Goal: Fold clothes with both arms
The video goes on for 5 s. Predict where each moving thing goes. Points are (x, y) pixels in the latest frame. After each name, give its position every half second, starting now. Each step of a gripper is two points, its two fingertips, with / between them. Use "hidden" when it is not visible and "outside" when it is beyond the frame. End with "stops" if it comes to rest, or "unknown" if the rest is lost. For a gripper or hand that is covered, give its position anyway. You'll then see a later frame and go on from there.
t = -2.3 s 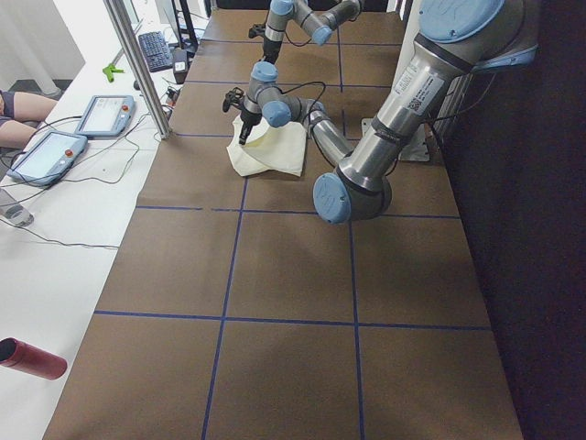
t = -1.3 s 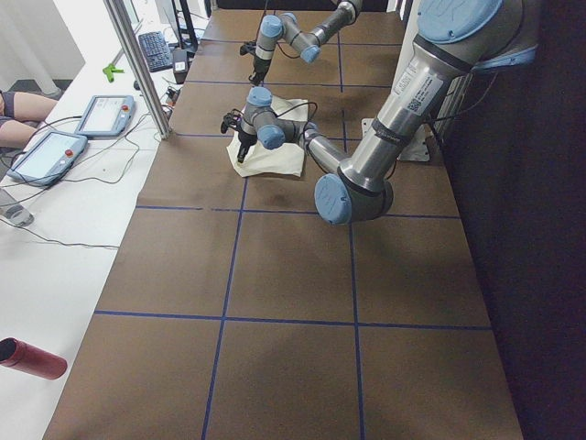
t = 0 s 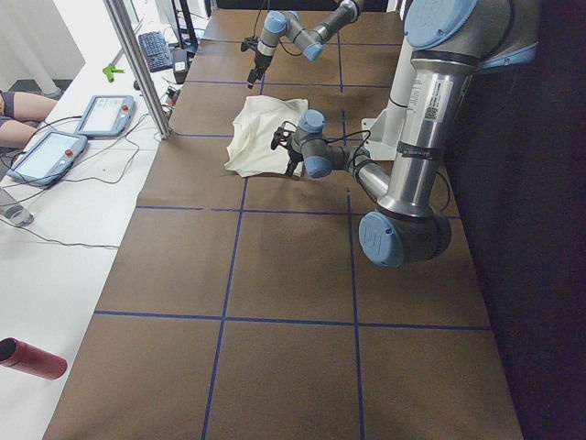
cream shirt: (267, 137) (267, 137) (267, 137) (267, 137) (267, 137) (264, 141) (259, 148) (252, 153) (242, 155) stops
robot's left gripper: (286, 176)/(293, 161) (291, 177)/(294, 168) (292, 179)/(295, 171) (295, 178)/(298, 170) (299, 176)/(301, 170) (299, 172)/(299, 171) (265, 184)/(266, 183) (215, 190)/(215, 190) (186, 178)/(187, 178) (182, 183)/(188, 178) (188, 189)/(203, 175)
robot's right gripper: (250, 89)/(259, 80) (250, 89)/(259, 80) (251, 89)/(259, 80) (251, 89)/(259, 80) (251, 89)/(259, 80) (251, 89)/(259, 80) (251, 89)/(259, 81) (251, 89)/(259, 81) (251, 87)/(259, 79) (251, 90)/(260, 83) (251, 104)/(259, 100)

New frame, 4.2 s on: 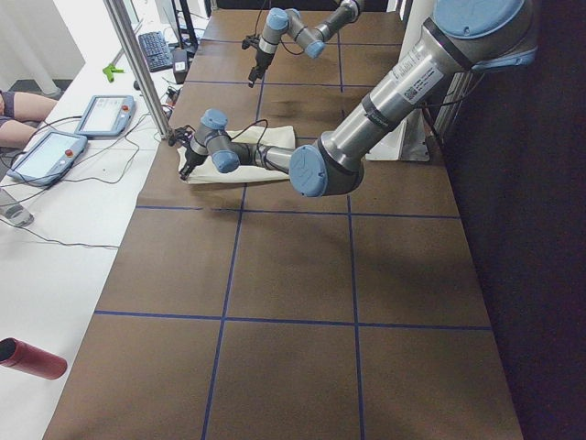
cream shirt: (238, 156) (238, 156) (239, 157) (239, 157) (239, 157) (239, 157) (244, 152) (253, 143) (261, 136) stops
robot's left gripper: (184, 179)/(184, 179) (185, 187)/(196, 175) (189, 190)/(204, 175) (190, 191)/(205, 176) (190, 191)/(205, 176) (191, 192)/(205, 177) (192, 191)/(207, 176) (198, 189)/(213, 174) (200, 188)/(215, 172) (222, 174)/(233, 156) (262, 159)/(269, 139)
robot's right gripper: (251, 87)/(259, 80) (252, 94)/(262, 88) (250, 112)/(256, 109) (251, 126)/(257, 122) (256, 131)/(262, 127) (258, 131)/(261, 128) (260, 127)/(260, 127) (274, 114)/(274, 114) (284, 109)/(285, 109) (285, 100)/(292, 96) (288, 92)/(296, 90)

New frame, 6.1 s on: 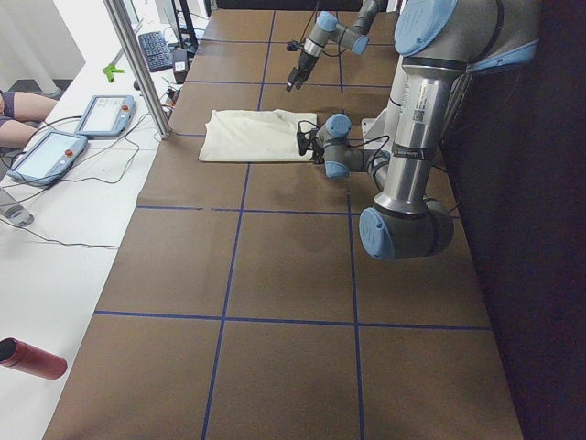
robot's right gripper: (288, 92)/(297, 90) (288, 92)/(297, 90) (288, 92)/(296, 90) (288, 92)/(296, 90) (288, 92)/(297, 90) (288, 92)/(297, 90) (288, 93)/(298, 91) (297, 104)/(307, 102) (307, 113)/(318, 112) (309, 119)/(321, 118) (307, 123)/(319, 122)

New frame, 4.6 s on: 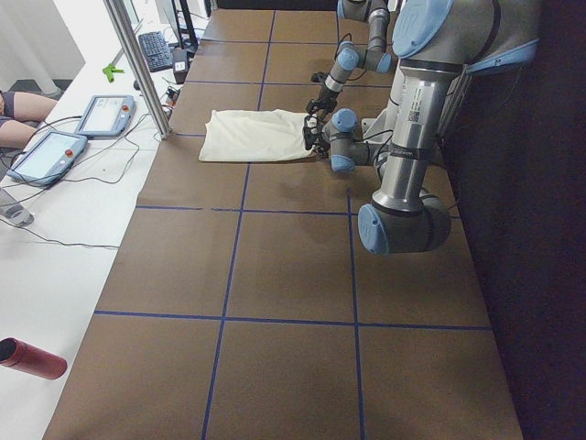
cream shirt: (259, 137) (259, 137) (259, 137) (260, 136) (273, 134) (285, 131) (294, 129) (289, 130) (285, 131) (283, 132) (280, 133)
robot's left gripper: (315, 149)/(315, 149) (315, 150)/(315, 149) (315, 149)/(315, 149) (315, 149)/(315, 148) (318, 138)/(318, 137) (328, 114)/(328, 114) (334, 103)/(334, 103) (306, 102)/(306, 102) (276, 106)/(276, 106) (262, 118)/(262, 118) (257, 125)/(257, 124)
robot's right gripper: (308, 120)/(321, 119) (306, 124)/(318, 123) (305, 123)/(313, 123) (307, 123)/(307, 123) (307, 112)/(308, 113) (327, 90)/(327, 90) (329, 83)/(330, 83) (312, 86)/(312, 86) (295, 92)/(295, 92) (277, 102)/(278, 102) (271, 108)/(271, 108)

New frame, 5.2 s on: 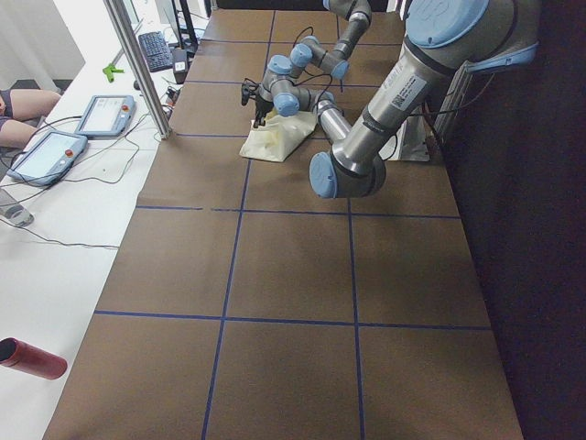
robot's left gripper: (255, 127)/(255, 127) (255, 130)/(255, 127) (255, 135)/(260, 119) (261, 136)/(274, 120) (265, 133)/(282, 122) (266, 140)/(285, 131) (272, 142)/(289, 133) (281, 139)/(291, 134) (287, 138)/(291, 135) (294, 145)/(294, 145) (301, 143)/(301, 143)
robot's right gripper: (270, 108)/(270, 108) (266, 108)/(271, 106) (257, 99)/(271, 95) stops

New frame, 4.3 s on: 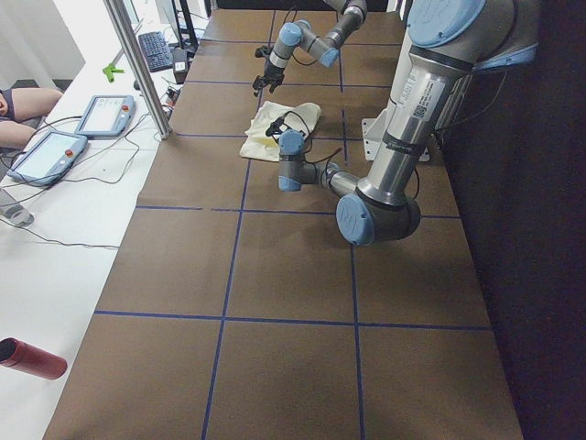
robot's left gripper: (292, 146)/(294, 144) (298, 143)/(298, 143) (306, 146)/(306, 145) (307, 151)/(307, 151) (305, 157)/(305, 157) (305, 158)/(305, 157) (296, 163)/(301, 147) (293, 156)/(299, 135) (300, 144)/(304, 122) (306, 152)/(309, 131) (305, 158)/(308, 137)

